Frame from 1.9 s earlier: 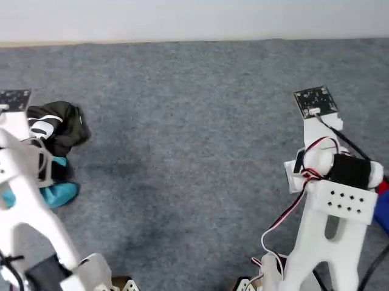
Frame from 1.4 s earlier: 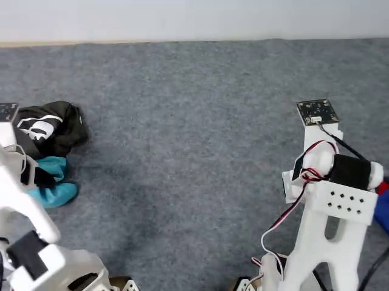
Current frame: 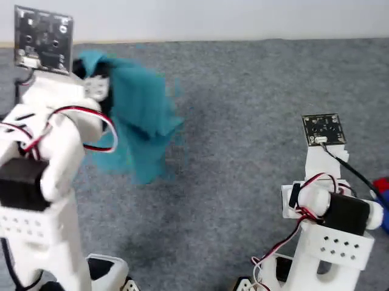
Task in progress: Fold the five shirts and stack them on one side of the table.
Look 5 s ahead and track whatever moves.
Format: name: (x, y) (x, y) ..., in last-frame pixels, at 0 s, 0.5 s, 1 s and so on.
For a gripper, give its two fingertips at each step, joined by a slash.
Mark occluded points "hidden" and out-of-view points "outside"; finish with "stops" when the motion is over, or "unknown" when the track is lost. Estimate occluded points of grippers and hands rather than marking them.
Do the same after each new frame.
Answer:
teal printed T-shirt: (126, 115) (159, 158) (145, 169) (138, 170) stops
left gripper: (98, 63)/(90, 62) (130, 151)/(126, 149) (108, 176)/(99, 172) (63, 175)/(44, 175) (43, 183)/(23, 183) (42, 186)/(22, 184) (41, 187)/(21, 186) (43, 191)/(24, 189) stops
right gripper: (302, 208)/(308, 208) (302, 208)/(308, 208) (302, 208)/(308, 208) (270, 183)/(278, 180) (233, 148)/(244, 142) (210, 146)/(222, 139) (194, 147)/(207, 138) (184, 144)/(198, 135) (183, 139)/(197, 130) (184, 151)/(198, 141) (181, 155)/(194, 145)

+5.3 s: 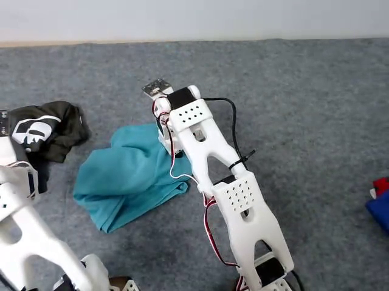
teal printed T-shirt: (138, 170) (138, 170) (138, 170) (138, 170) (138, 170) (138, 170) (138, 170) (138, 170) (148, 163) (182, 155) (218, 149)
left gripper: (43, 191)/(24, 189) (43, 191)/(24, 189) (43, 191)/(24, 189) (46, 192)/(26, 191) (48, 194)/(28, 192) (48, 194)/(28, 192) (49, 195)/(29, 193) (52, 196)/(32, 195) (51, 191)/(31, 189) (90, 178)/(70, 176) (142, 179)/(123, 174)
right gripper: (179, 156)/(193, 145) (185, 151)/(199, 141) (187, 155)/(200, 144) (188, 155)/(201, 144) (189, 155)/(202, 144) (190, 157)/(201, 147) (190, 160)/(198, 151) (190, 156)/(194, 152) (217, 125)/(221, 122) (275, 99)/(280, 97) (321, 81)/(326, 79)

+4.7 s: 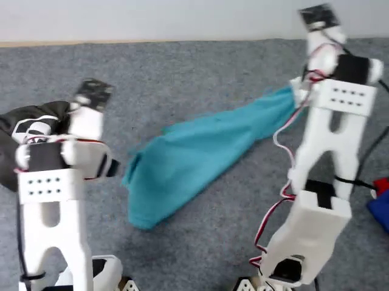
teal printed T-shirt: (199, 153) (231, 147) (232, 158) (232, 159) (232, 159) (238, 150) (242, 161) (233, 174) (205, 177) stops
left gripper: (116, 173)/(96, 170) (160, 184)/(142, 176) (193, 210)/(181, 196) (199, 236)/(192, 220) (201, 229)/(197, 222) (181, 184)/(177, 181) (151, 170)/(146, 167) (135, 170)/(129, 168) (129, 174)/(121, 172) (144, 163)/(124, 158) (169, 185)/(152, 174)
right gripper: (302, 94)/(307, 92) (334, 73)/(339, 70) (330, 89)/(336, 87) (334, 99)/(340, 97) (334, 99)/(340, 97) (334, 99)/(340, 97) (358, 107)/(364, 103) (352, 107)/(358, 103) (291, 106)/(296, 104) (288, 109)/(292, 107) (288, 109)/(292, 107)

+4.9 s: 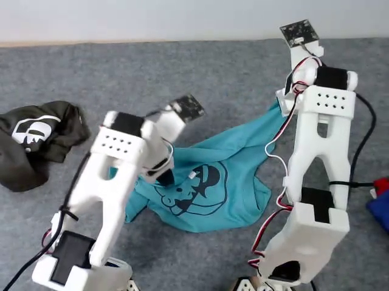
teal printed T-shirt: (202, 177) (202, 177) (202, 177) (202, 177) (203, 177) (203, 176) (203, 169) (200, 140) (201, 120) (210, 126) (210, 135)
left gripper: (168, 184)/(151, 173) (171, 188)/(155, 176) (172, 191)/(157, 179) (160, 177)/(156, 173) (166, 180)/(160, 176) (162, 170)/(157, 167) (151, 153)/(146, 149) (111, 104)/(106, 95) (77, 79)/(68, 66) (56, 100)/(46, 86) (48, 115)/(37, 101)
right gripper: (288, 109)/(292, 107) (288, 109)/(292, 107) (288, 109)/(292, 107) (288, 109)/(292, 107) (288, 109)/(292, 107) (288, 109)/(292, 107) (293, 101)/(299, 99) (323, 63)/(330, 58) (363, 43)/(369, 35) (388, 59)/(388, 47) (382, 69)/(383, 58)

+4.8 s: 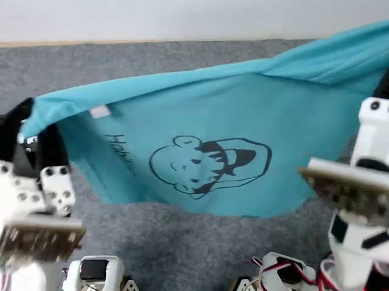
teal printed T-shirt: (211, 132) (207, 140) (202, 149) (197, 154) (195, 150) (196, 132) (196, 117) (197, 126) (198, 143) (198, 147) (198, 150)
left gripper: (43, 115)/(31, 100) (56, 115)/(46, 103) (69, 115)/(61, 105) (82, 111)/(75, 103) (96, 88)/(89, 83) (107, 67)/(101, 64) (110, 59)/(106, 57) (111, 81)/(106, 78) (110, 112)/(105, 109) (106, 121)/(101, 118) (105, 116)/(100, 113)
right gripper: (388, 70)/(388, 58) (371, 69)/(375, 58) (354, 68)/(362, 59) (335, 65)/(346, 57) (306, 53)/(315, 45) (288, 26)/(296, 19) (276, 6)/(284, 2) (272, 28)/(279, 26) (273, 65)/(277, 62) (274, 80)/(279, 76) (277, 104)/(282, 100)

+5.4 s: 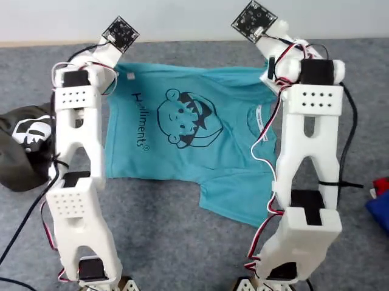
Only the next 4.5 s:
teal printed T-shirt: (198, 135) (198, 142) (198, 153) (198, 157) (198, 160) stops
left gripper: (108, 75)/(103, 72) (112, 104)/(107, 101) (109, 130)/(106, 127) (108, 139)/(104, 135) (108, 143)/(103, 137) (104, 146)/(97, 136) (97, 144)/(88, 132) (106, 137)/(94, 125) (125, 129)/(111, 118) (142, 147)/(129, 136)
right gripper: (275, 76)/(280, 72) (274, 83)/(278, 79) (275, 114)/(280, 110) (275, 147)/(280, 143) (274, 175)/(279, 171) (265, 185)/(273, 179) (261, 188)/(274, 179) (265, 181)/(279, 172) (270, 173)/(283, 164) (301, 180)/(311, 175)

